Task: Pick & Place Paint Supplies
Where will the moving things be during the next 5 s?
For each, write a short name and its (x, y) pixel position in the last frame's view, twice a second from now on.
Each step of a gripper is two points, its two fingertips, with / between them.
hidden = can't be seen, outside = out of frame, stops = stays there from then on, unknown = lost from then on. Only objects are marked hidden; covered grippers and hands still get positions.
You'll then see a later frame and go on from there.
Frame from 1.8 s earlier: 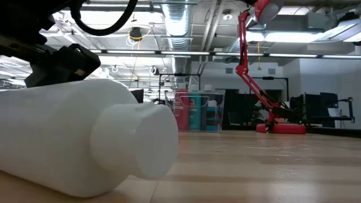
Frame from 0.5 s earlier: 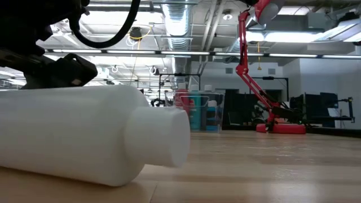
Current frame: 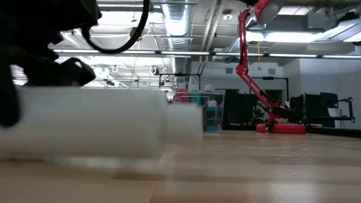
large white paint bottle: (87, 123) (149, 32) (145, 10) hidden hidden hidden hidden hidden hidden hidden hidden
robot's left gripper: (68, 128)/(32, 121) (130, 49)/(126, 29) (134, 13)/outside outside outside outside outside outside outside stops

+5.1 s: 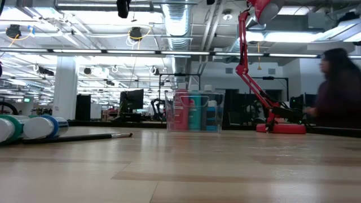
large white paint bottle: hidden hidden hidden (196, 27) (197, 45) (198, 73) (199, 86) (198, 95) (198, 101) (199, 106) (200, 108)
robot's left gripper: outside outside (146, 6)/outside (130, 24)/outside (127, 22)/outside (129, 27)/outside (128, 35)/(133, 3) (123, 41)/(128, 10) (123, 43)/(129, 12) stops
robot's right gripper: outside outside outside (186, 5)/(194, 16) (191, 27)/(201, 32) (191, 58)/(202, 59) (192, 72)/(202, 73) (191, 85)/(201, 86) (195, 87)/(205, 88) (192, 95)/(203, 96) (195, 95)/(206, 96)

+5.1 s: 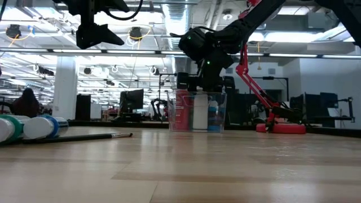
robot's left gripper: (124, 43)/(129, 13) (124, 43)/(129, 13) (123, 44)/(129, 14) (123, 45)/(128, 15) (122, 45)/(128, 16) (122, 45)/(127, 15) (122, 45)/(127, 15) (119, 43)/(123, 11) (119, 37)/(122, 4) outside (142, 16)/outside
robot's right gripper: (195, 95)/(206, 97) (193, 95)/(205, 96) (191, 96)/(204, 97) (187, 97)/(207, 97) (173, 82)/(194, 81) (170, 77)/(192, 76) (172, 30)/(193, 38) outside/(205, 2) outside outside outside

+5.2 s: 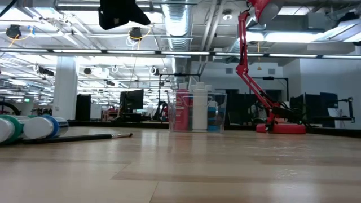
robot's left gripper: (149, 23)/outside (148, 19)/outside (150, 20)/outside (151, 20)/outside (145, 23)/outside (78, 58)/(63, 47) (67, 90)/(41, 89) (67, 106)/(37, 108) (72, 105)/(40, 107) (56, 123)/(21, 126) (63, 122)/(30, 126)

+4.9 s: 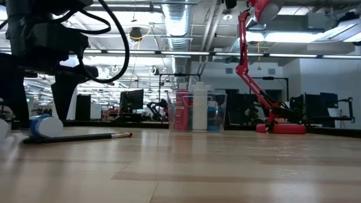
small blue paint bottle: (42, 127) (41, 127) (58, 116) (89, 77) (124, 24) hidden hidden hidden hidden hidden hidden
small green paint bottle: (2, 130) (10, 130) stops
black paintbrush: (77, 138) (79, 138) (87, 138) stops
robot's left gripper: (63, 121)/(29, 124) (50, 135)/(19, 140) (46, 135)/(32, 137) (79, 95)/(73, 91) (135, 16)/(134, 3) outside outside outside outside outside outside
robot's right gripper: outside outside outside outside outside/(185, 3) outside/(185, 3) outside/(185, 6) outside/(179, 3) outside outside outside

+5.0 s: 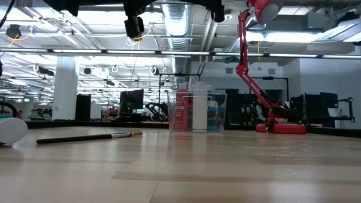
small blue paint bottle: hidden hidden hidden hidden hidden hidden (176, 7) (190, 24) (190, 55) (189, 86) (191, 95)
robot's left gripper: outside outside outside outside outside outside outside (143, 55)/(148, 23) (147, 59)/(154, 29) (139, 50)/(144, 15) (140, 52)/(147, 18)
robot's right gripper: outside outside/(175, 7) outside outside outside outside (179, 1)/(184, 11) (194, 12)/(201, 19) (184, 57)/(192, 60) (184, 89)/(192, 90) (189, 90)/(197, 92)

